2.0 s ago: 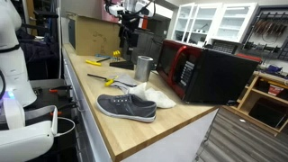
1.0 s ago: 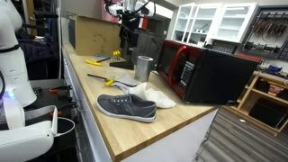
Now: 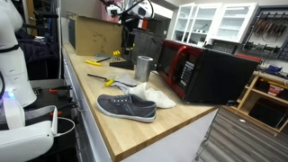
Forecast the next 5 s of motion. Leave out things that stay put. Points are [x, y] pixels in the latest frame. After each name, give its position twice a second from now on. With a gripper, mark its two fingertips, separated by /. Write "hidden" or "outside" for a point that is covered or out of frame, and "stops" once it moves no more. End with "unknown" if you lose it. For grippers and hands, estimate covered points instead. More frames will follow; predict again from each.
gripper: [127, 54]/[123, 48] [124, 54]/[123, 47] [123, 54]/[122, 47] [121, 55]/[121, 46] [117, 73]/[117, 66] [105, 73]/[107, 67] [105, 78]/[106, 72] [100, 79]/[102, 73] [97, 80]/[101, 75] [102, 78]/[107, 73] [107, 78]/[112, 73]

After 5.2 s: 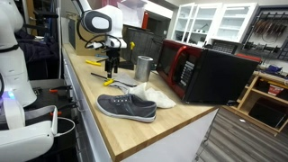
yellow T-handle hex key: [104, 79] [104, 79] [104, 79] [104, 79] [105, 79] [106, 80] [106, 80] [108, 76] [111, 72] [117, 70] [123, 68]
gripper: [110, 78]/[116, 73] [110, 80]/[115, 75] [110, 80]/[115, 75] [109, 80]/[115, 75] [106, 80]/[114, 75] [109, 81]/[114, 78] [111, 80]/[112, 80] [112, 76]/[113, 75] [116, 71]/[117, 71] [122, 70]/[123, 69] [130, 65]/[131, 65]

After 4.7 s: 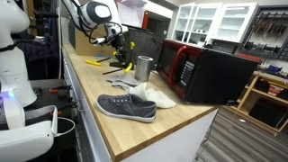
yellow T-handle hex key: [121, 69] [126, 66] [128, 64] [130, 62] [132, 60] [137, 51] [142, 40] [149, 29] [154, 30] [154, 39] [153, 45]
gripper: [126, 68]/[127, 67] [133, 63]/[133, 62] [136, 57]/[136, 57] [137, 55]/[137, 55] [137, 56]/[137, 56] [140, 47]/[140, 47] [145, 34]/[145, 34] [151, 24]/[150, 24] [155, 24]/[155, 24] [155, 34]/[154, 35] [153, 39]/[152, 39]

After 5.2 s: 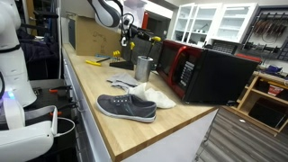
yellow T-handle hex key: [153, 47] [150, 54] [146, 61] [147, 63] stops
gripper: [153, 42]/[152, 42] [149, 49]/[149, 49] [146, 56]/[146, 55] [146, 57]/[145, 56] [145, 50]/[141, 49] [141, 45]/[136, 44] [142, 42]/[137, 39] [141, 44]/[137, 41] [144, 38]/[138, 37] [148, 33]/[140, 34] [148, 34]/[140, 35]

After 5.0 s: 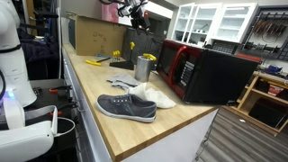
gripper: [148, 34]/[140, 35] [145, 39]/[138, 39] [145, 40]/[138, 38] [153, 41]/[148, 39] [156, 46]/[154, 44] [152, 52]/[154, 49] [150, 53]/[155, 51] [148, 56]/[155, 54] [148, 59]/[153, 58] [149, 59]/[151, 58] [147, 58]/[149, 58]

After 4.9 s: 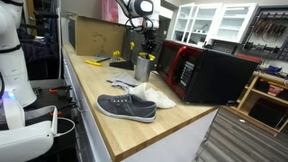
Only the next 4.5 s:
yellow T-handle hex key: [146, 63] [146, 60] [148, 48] [148, 35] [142, 31] [138, 38] [134, 45] [130, 48] [128, 49] [128, 48]
gripper: [147, 58]/[149, 58] [147, 55]/[149, 55] [150, 42]/[152, 41] [150, 28]/[152, 28] [144, 26]/[145, 25] [138, 34]/[140, 33] [135, 41]/[136, 40] [129, 43]/[131, 42] stops

